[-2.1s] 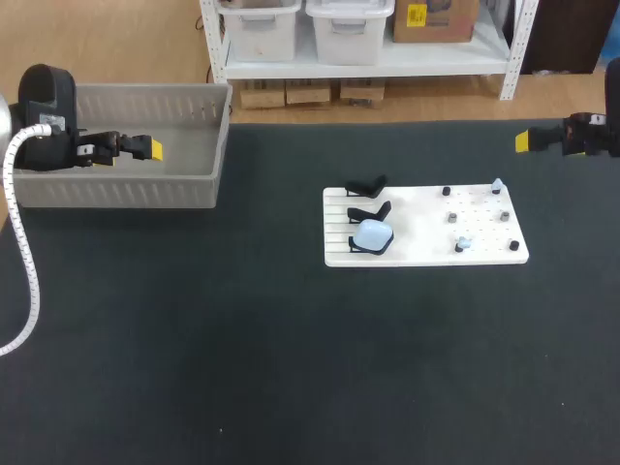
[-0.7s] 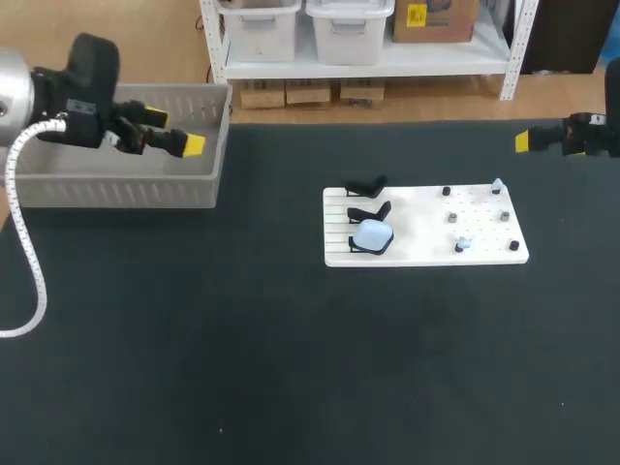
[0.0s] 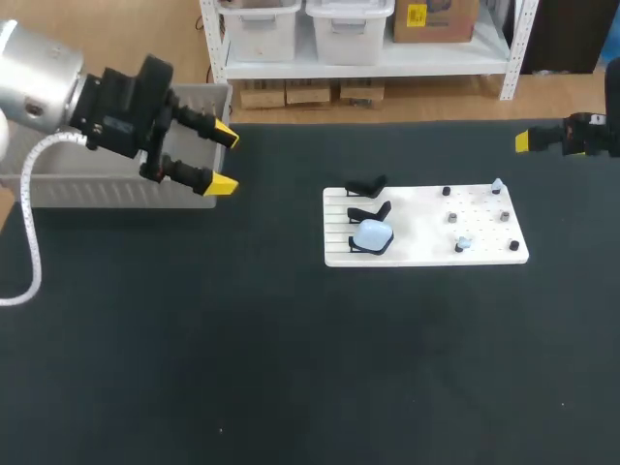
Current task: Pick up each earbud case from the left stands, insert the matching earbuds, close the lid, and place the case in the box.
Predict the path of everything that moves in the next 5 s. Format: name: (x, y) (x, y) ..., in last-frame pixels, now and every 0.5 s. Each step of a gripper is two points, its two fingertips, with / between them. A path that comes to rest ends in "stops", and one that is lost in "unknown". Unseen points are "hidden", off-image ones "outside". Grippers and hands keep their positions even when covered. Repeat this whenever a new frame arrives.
light blue earbud case: (373, 234) (373, 234) (373, 234) (373, 234) (373, 234) (373, 234) (373, 234) (373, 235) (374, 235) (375, 235) (371, 202)
robot's left gripper: (234, 142)/(233, 185) (242, 157)/(234, 197) (284, 188)/(277, 229) (327, 198)/(321, 239) (350, 216)/(345, 254) (357, 226)/(355, 258) (359, 224)/(358, 249) (364, 227)/(363, 247) (367, 229)/(366, 247) (369, 235)/(368, 245) (367, 205)/(366, 217)

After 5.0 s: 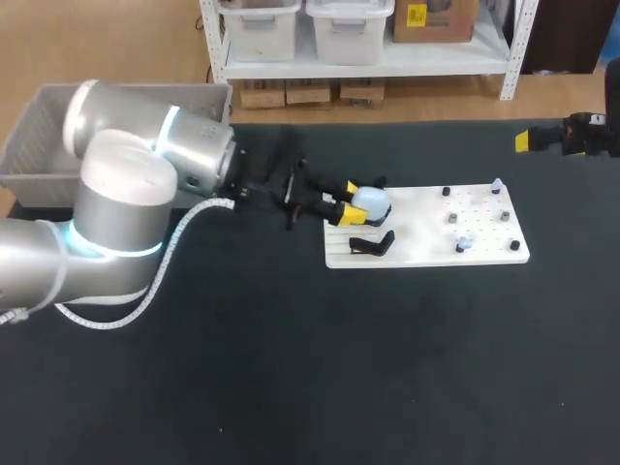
light blue earbud case: (371, 202) (367, 175) (369, 172) (369, 171) (369, 170) (372, 170) stops
robot's left gripper: (367, 205)/(366, 217) (365, 177)/(363, 190) (367, 171)/(365, 184) (368, 171)/(365, 183) (367, 168)/(365, 181) (372, 169)/(370, 181) stops
robot's right gripper: (519, 146)/(563, 149) (519, 146)/(563, 149) (519, 146)/(563, 149) (507, 144)/(550, 144) (457, 167)/(498, 158) (416, 186)/(457, 172) (388, 190)/(427, 176) (376, 189)/(413, 177) (373, 183)/(410, 174) (378, 171)/(415, 164) (396, 132)/(434, 112)

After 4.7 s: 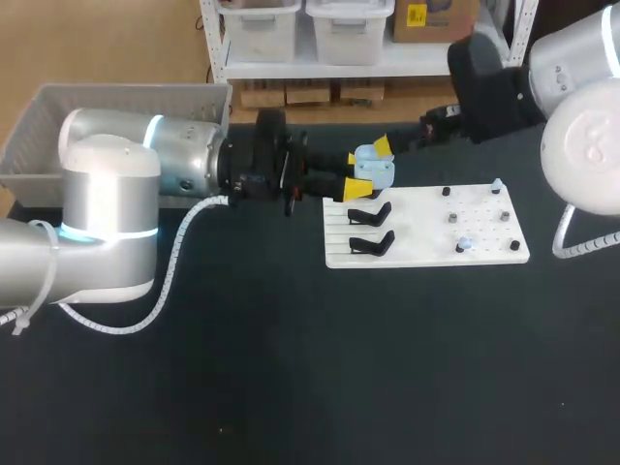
robot's right gripper: (379, 154)/(416, 145) (414, 129)/(454, 104) (436, 150)/(483, 125) (458, 170)/(508, 146) (462, 174)/(513, 152) (468, 176)/(519, 153) (472, 186)/(524, 163) (483, 185)/(508, 174) (491, 187)/(508, 180) (492, 190)/(507, 184) (495, 189)/(504, 186)

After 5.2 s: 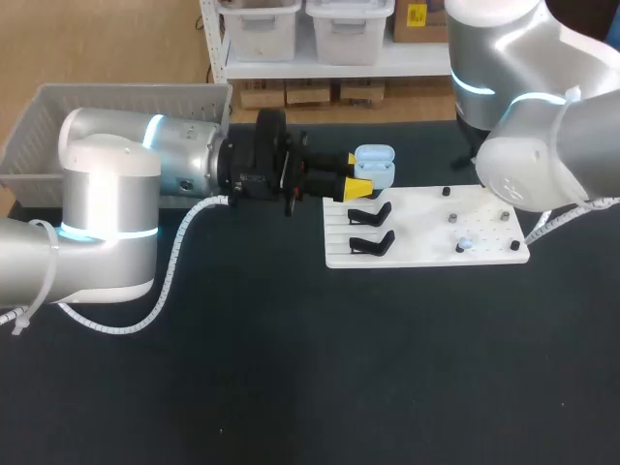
light blue earbud: hidden (512, 169) (515, 139) (511, 134) (488, 129) (464, 126) (464, 126) (435, 132) (400, 136) (389, 141) (385, 147)
robot's right gripper: (495, 188)/(505, 184) (507, 174)/(518, 169) (510, 145)/(522, 142) (505, 139)/(517, 136) (485, 135)/(499, 134) (462, 130)/(476, 130) (462, 130)/(476, 129) (434, 136)/(448, 138) (397, 138)/(410, 141) (376, 149)/(389, 152) (376, 148)/(389, 152)

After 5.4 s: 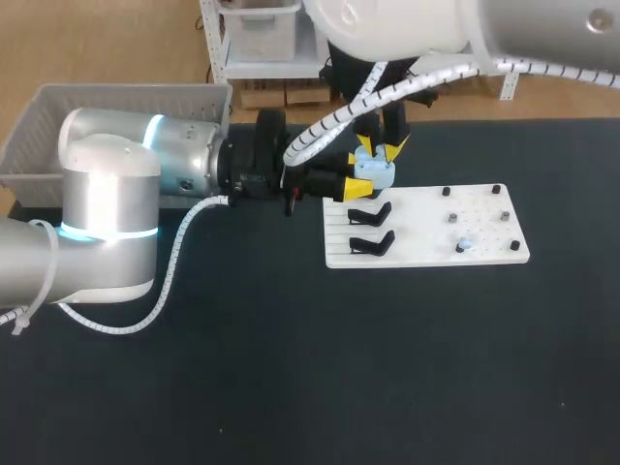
light blue earbud: (381, 152) (376, 155) (376, 154) (377, 157) (378, 161) (379, 164) stops
robot's right gripper: (381, 156)/(393, 160) (377, 158)/(388, 162) (375, 157)/(386, 161) (378, 158)/(389, 162) (381, 161)/(391, 165) (374, 162)/(393, 169) (377, 161)/(440, 175) (439, 183)/(510, 199) (445, 209)/(513, 222) (456, 225)/(504, 238) (453, 232)/(483, 239)

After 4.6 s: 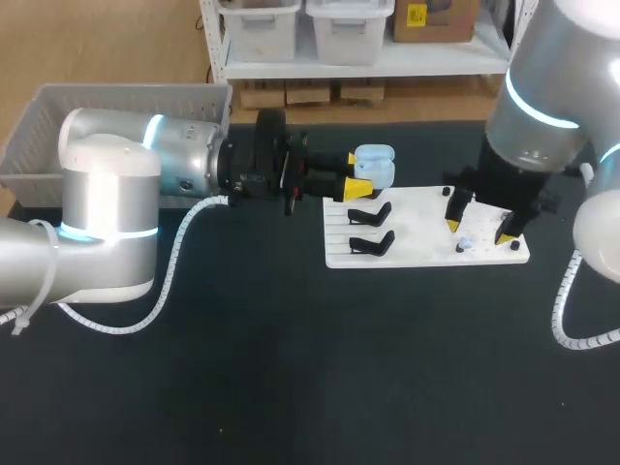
light blue earbud: (464, 243) (464, 243) (464, 243) (464, 243) (464, 243) (464, 243) (467, 210) (453, 182) (413, 161) (395, 149) (384, 152)
robot's right gripper: (457, 228)/(498, 239) (455, 232)/(483, 239) (458, 239)/(483, 246) (458, 244)/(479, 250) (460, 246)/(473, 249) (460, 245)/(471, 248) (474, 226)/(487, 228) (450, 174)/(464, 174) (397, 159)/(411, 158) (392, 155)/(406, 154) (379, 157)/(393, 154)

